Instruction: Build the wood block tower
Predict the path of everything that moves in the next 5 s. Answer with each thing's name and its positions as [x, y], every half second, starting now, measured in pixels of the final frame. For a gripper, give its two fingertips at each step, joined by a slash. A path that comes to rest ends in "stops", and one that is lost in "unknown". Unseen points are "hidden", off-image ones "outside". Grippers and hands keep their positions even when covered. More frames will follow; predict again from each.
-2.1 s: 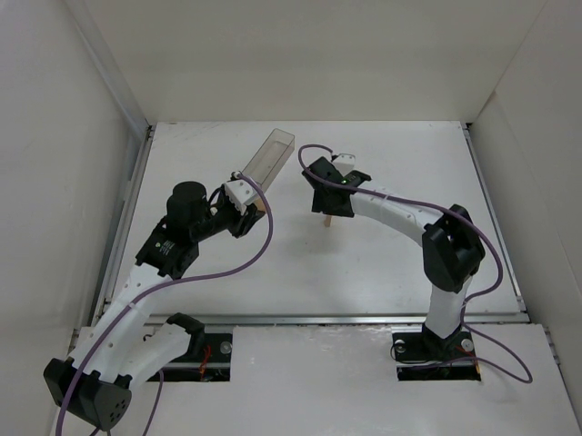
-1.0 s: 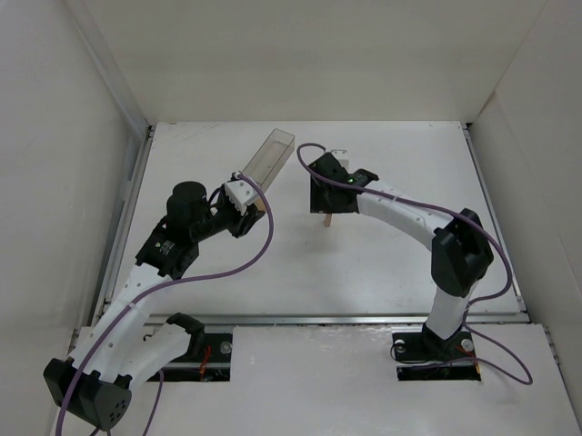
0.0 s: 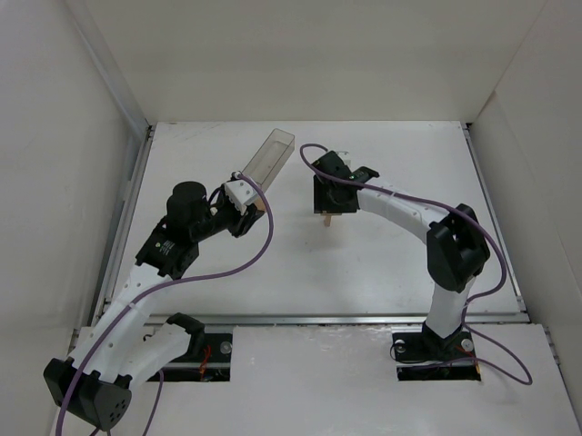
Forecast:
small wooden cube: [258, 206] [258, 206] [258, 206] [258, 206] [258, 205] [259, 203] [286, 176] [325, 195] [334, 198] stops
robot's left gripper: [256, 202]/[263, 210] [256, 202]/[263, 210] [256, 202]/[263, 210] [256, 202]/[263, 210] [255, 201]/[262, 209] [255, 199]/[262, 208] [283, 172]/[288, 181] [325, 193]/[327, 202] [332, 196]/[334, 204] stops
robot's right gripper: [321, 210]/[342, 209] [321, 210]/[342, 209] [320, 208]/[341, 207] [320, 209]/[341, 207] [317, 210]/[343, 208] [316, 208]/[345, 205] [345, 175]/[378, 177] [395, 184]/[430, 192] [404, 191]/[439, 199] stops

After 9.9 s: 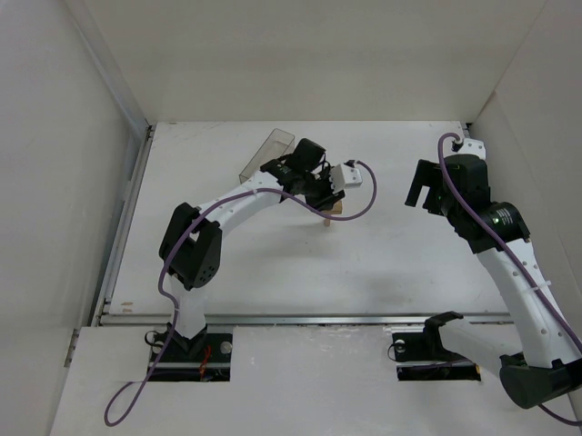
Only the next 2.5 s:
robot's left gripper: [330, 199]/[332, 208] [330, 198]/[332, 207] [329, 195]/[333, 210] [326, 187]/[332, 208] [193, 101]/[231, 107] [176, 147]/[212, 149]
robot's right gripper: [412, 191]/[449, 198] [413, 191]/[449, 198] [414, 191]/[450, 198] [411, 189]/[448, 196] [419, 178]/[456, 187] [428, 172]/[466, 184]

